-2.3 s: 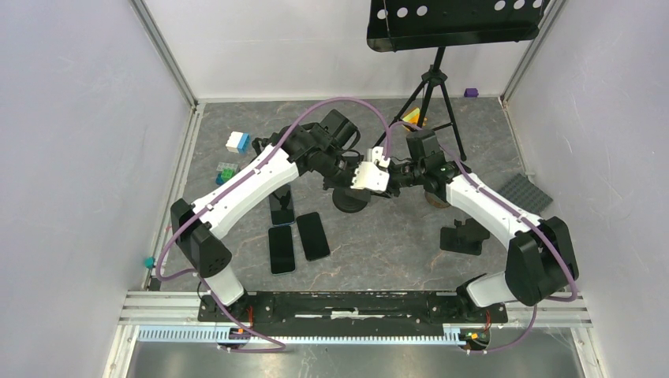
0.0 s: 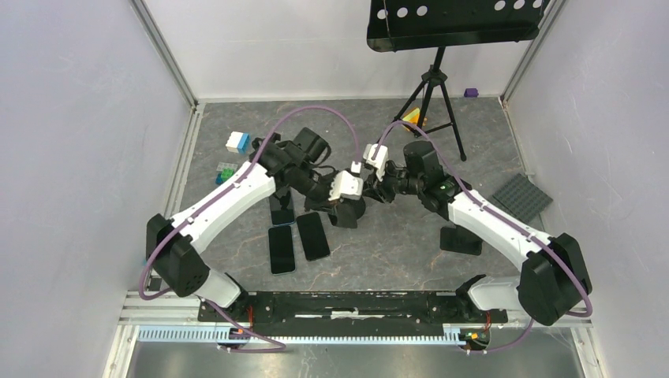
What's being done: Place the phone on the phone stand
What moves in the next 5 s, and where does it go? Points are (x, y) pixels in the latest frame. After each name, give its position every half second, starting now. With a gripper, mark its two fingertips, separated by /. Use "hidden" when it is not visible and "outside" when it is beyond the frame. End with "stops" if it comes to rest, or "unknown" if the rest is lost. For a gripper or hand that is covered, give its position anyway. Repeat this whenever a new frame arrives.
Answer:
black phone with white back: (346, 211) (330, 205) (329, 218) (335, 221) stops
left gripper: (339, 214)/(350, 207) (322, 207)/(331, 200) (320, 216)/(326, 209) (324, 217)/(330, 210) (322, 213)/(330, 204) (315, 208)/(330, 198) (338, 217)/(348, 208) (347, 210)/(353, 196) (340, 208)/(347, 195) (336, 214)/(346, 204) (352, 214)/(361, 194)

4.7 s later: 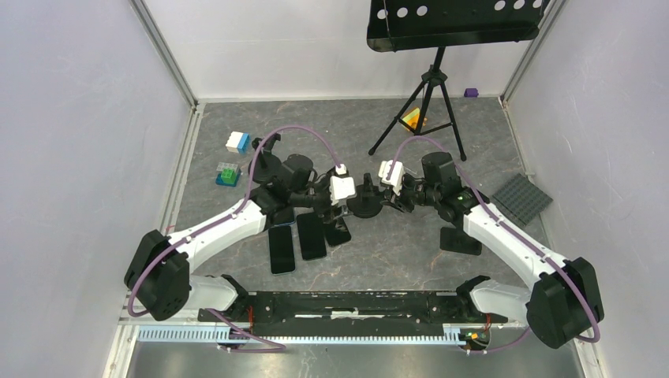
left gripper: (336, 219)/(347, 210) (357, 212)/(365, 189) (359, 210)/(366, 188) (363, 209)/(371, 187) (368, 208)/(375, 187) (370, 203)/(374, 185) (366, 206)/(371, 185) (364, 208)/(370, 186) stops

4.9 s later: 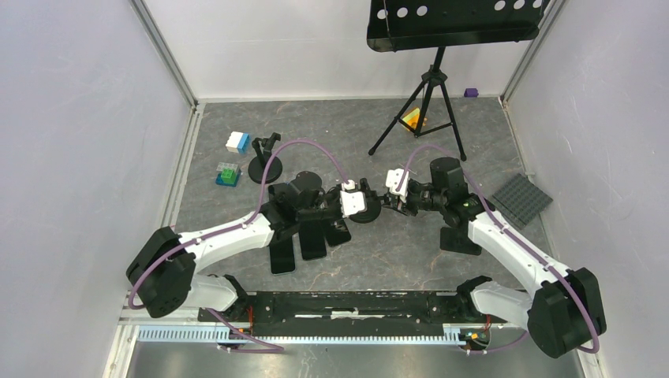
left gripper: (361, 210)/(367, 189) (359, 209)/(365, 188) (360, 209)/(366, 189) (362, 209)/(368, 190) (349, 212)/(360, 192) (334, 216)/(350, 194) (320, 219)/(341, 196) (312, 219)/(329, 194) (305, 219)/(319, 192) (313, 212)/(325, 195) (320, 206)/(331, 198)
right gripper: (377, 194)/(379, 203) (376, 194)/(378, 203) (378, 195)/(379, 204) (380, 197)/(381, 206) (383, 196)/(384, 205) (386, 195)/(387, 204) (388, 195)/(389, 204) (381, 205)/(380, 222) (373, 215)/(371, 240) (356, 224)/(356, 249) (339, 232)/(341, 258)

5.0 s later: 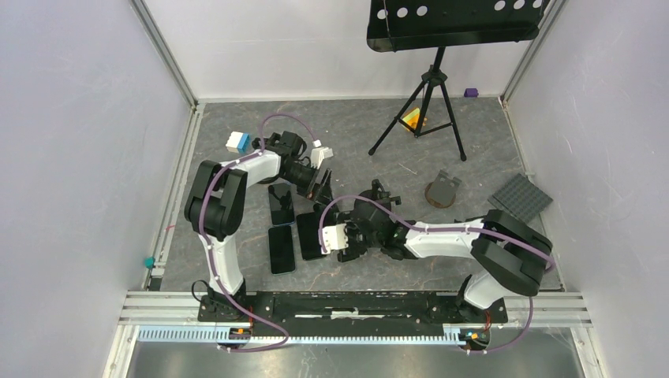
left gripper: (320, 206)/(331, 198) (319, 203)/(330, 197) (313, 203)/(322, 198) (313, 203)/(322, 198) (308, 206)/(319, 201) (303, 210)/(316, 205) (303, 210)/(316, 204) (305, 208)/(316, 203) (306, 206)/(316, 201) (309, 205)/(318, 201) (312, 207)/(323, 202)
right gripper: (340, 232)/(342, 258) (332, 232)/(333, 257) (329, 229)/(330, 255) (329, 229)/(330, 255) (329, 228)/(331, 254) (329, 225)/(331, 251) (330, 224)/(332, 251) (335, 224)/(337, 252) (340, 224)/(341, 254) (349, 221)/(350, 250) (365, 211)/(367, 237)

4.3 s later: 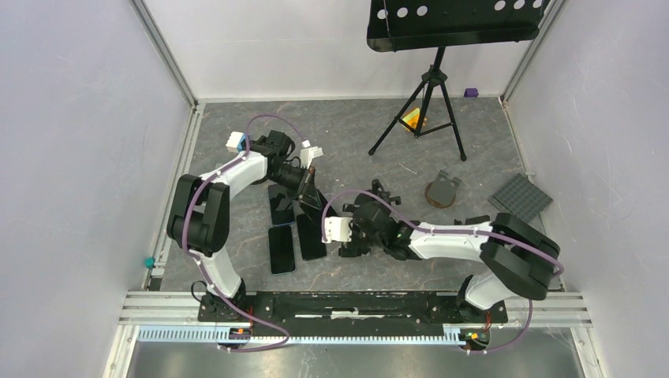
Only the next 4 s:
black round-base phone stand: (375, 200) (376, 203) (377, 205) (377, 206) (372, 204) (369, 206) (368, 205) (367, 205) (363, 209)
left gripper: (307, 205)/(317, 200) (311, 206)/(321, 202) (315, 208)/(326, 203) (317, 210)/(330, 205) (312, 212)/(324, 207) (307, 213)/(319, 208) stops
right gripper: (343, 224)/(344, 255) (360, 214)/(361, 242) (377, 204)/(379, 229) (391, 195)/(393, 217) (381, 192)/(382, 213) (367, 195)/(370, 212) (363, 193)/(368, 208) (360, 192)/(367, 205) (357, 195)/(366, 207)

